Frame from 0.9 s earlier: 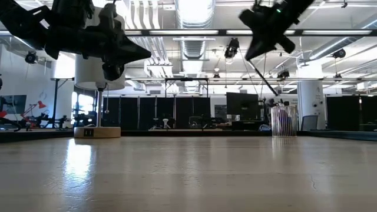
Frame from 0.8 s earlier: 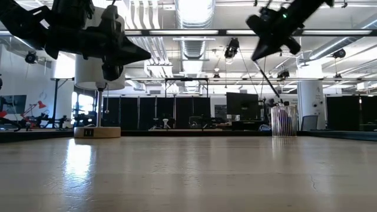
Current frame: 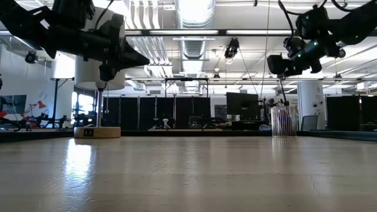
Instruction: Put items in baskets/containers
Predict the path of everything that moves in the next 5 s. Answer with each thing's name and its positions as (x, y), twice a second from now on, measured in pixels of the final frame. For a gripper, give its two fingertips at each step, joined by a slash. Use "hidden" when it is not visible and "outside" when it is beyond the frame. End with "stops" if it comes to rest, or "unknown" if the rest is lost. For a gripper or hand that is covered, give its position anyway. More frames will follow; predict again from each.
black pen: (283, 92) (285, 117) stops
robot's left gripper: (149, 60)/(149, 60) (149, 60)/(149, 60) (149, 57)/(149, 57) (139, 48)/(139, 48) (121, 50)/(121, 50) (108, 46)/(108, 46) (101, 54)/(101, 54) (102, 63)/(102, 63) stops
robot's right gripper: (278, 76)/(278, 76) (277, 79)/(279, 79) (271, 74)/(275, 74) (253, 46)/(253, 46) (267, 18)/(267, 18) (288, 18)/(288, 19) (294, 26)/(294, 26) (293, 30)/(293, 30) (290, 39)/(290, 39) (288, 47)/(288, 47) (288, 47)/(288, 47)

